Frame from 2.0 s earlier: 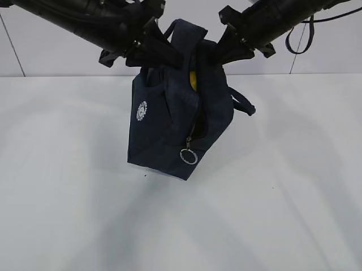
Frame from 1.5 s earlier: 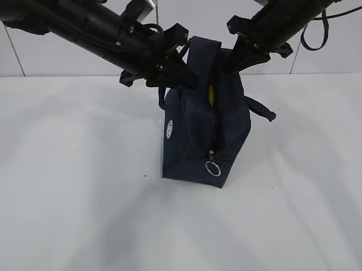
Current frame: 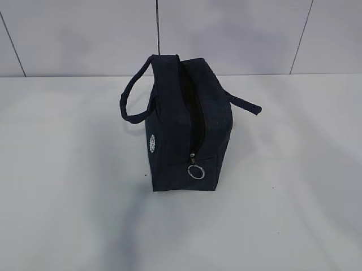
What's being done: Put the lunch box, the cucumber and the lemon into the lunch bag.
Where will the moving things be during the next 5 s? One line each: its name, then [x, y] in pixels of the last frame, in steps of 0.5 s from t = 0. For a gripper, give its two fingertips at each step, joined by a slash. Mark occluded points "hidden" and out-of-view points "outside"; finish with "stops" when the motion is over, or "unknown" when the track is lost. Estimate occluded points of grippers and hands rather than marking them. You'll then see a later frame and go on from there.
robot's right gripper: outside outside outside [305, 178]/[315, 163] [246, 188]/[260, 168] [216, 190]/[226, 169] [209, 195]/[217, 175] [197, 197]/[205, 177] [191, 187]/[199, 170] [185, 195]/[193, 177] [180, 184]/[187, 171]

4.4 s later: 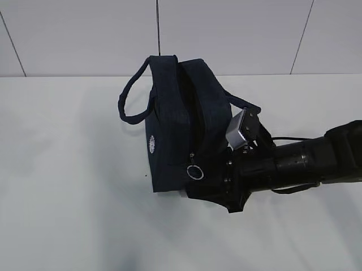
navy lunch bag: [188, 124] [188, 124] [188, 124] [188, 124] [188, 124] [188, 124] [188, 124] [185, 124] [180, 128] stops
robot's right gripper: [185, 193]/[193, 175] [180, 185]/[187, 170] [182, 178]/[184, 175] [184, 177]/[185, 177] [184, 178]/[185, 176] [184, 182]/[186, 178] [181, 178]/[181, 178] [176, 183]/[176, 182] [176, 170]/[177, 170] [181, 142]/[182, 142] [185, 92]/[185, 92]

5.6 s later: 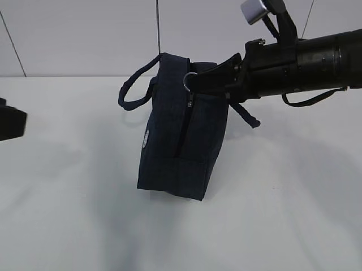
navy lunch bag: [183, 126] [183, 126] [183, 126] [184, 126] [187, 127] [187, 131] [183, 142] [178, 151] [175, 155] [172, 159] [169, 163]
robot's left gripper: [3, 108]/[19, 119] [95, 114]/[112, 124] [142, 134]/[160, 148] [167, 132]/[177, 139] [178, 140]/[178, 140] [180, 142]/[181, 142] [170, 159]/[170, 159] [162, 174]/[162, 174] [154, 183]/[154, 184] [151, 183]/[160, 191] [123, 137]/[140, 145]
robot's right gripper: [186, 85]/[187, 85] [186, 85]/[187, 85] [186, 85]/[187, 85] [186, 85]/[187, 85] [187, 78]/[188, 78] [197, 63]/[197, 63] [199, 64]/[199, 64] [191, 62]/[191, 62] [183, 76]/[183, 76] [178, 74]/[178, 74] [176, 75]/[176, 74]

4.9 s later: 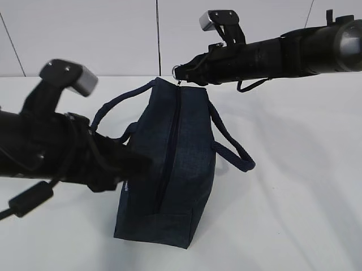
navy lunch bag: [169, 163] [169, 163] [169, 163] [168, 163] [166, 163] [155, 162] [153, 145] [152, 121] [147, 117] [157, 128] [181, 124]
robot's left gripper: [136, 153]/[152, 163] [81, 92]/[98, 97] [115, 76]/[130, 77] [136, 89]/[151, 92] [143, 104]/[158, 108] [147, 115]/[148, 115] [158, 99]/[158, 99] [159, 73]/[159, 73] [152, 63]/[152, 63] [170, 83]/[170, 83] [201, 67]/[201, 67]
robot's right gripper: [176, 75]/[176, 74] [175, 75]/[176, 74] [175, 75]/[175, 75] [175, 75]/[175, 75] [175, 75]/[175, 75] [175, 75]/[175, 75] [185, 68]/[185, 68] [193, 64]/[194, 64] [197, 33]/[204, 35] outside outside

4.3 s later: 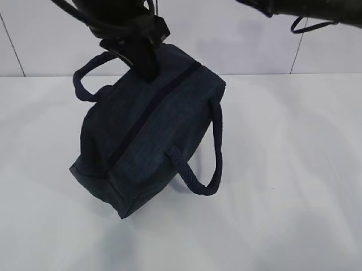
navy lunch bag: [148, 129] [172, 125] [189, 122] [185, 124] [182, 125] [179, 126] stops
robot's left gripper: [154, 76]/[154, 76] [207, 79]/[207, 79] [177, 79]/[178, 78] [153, 57]/[173, 55] outside outside outside stops

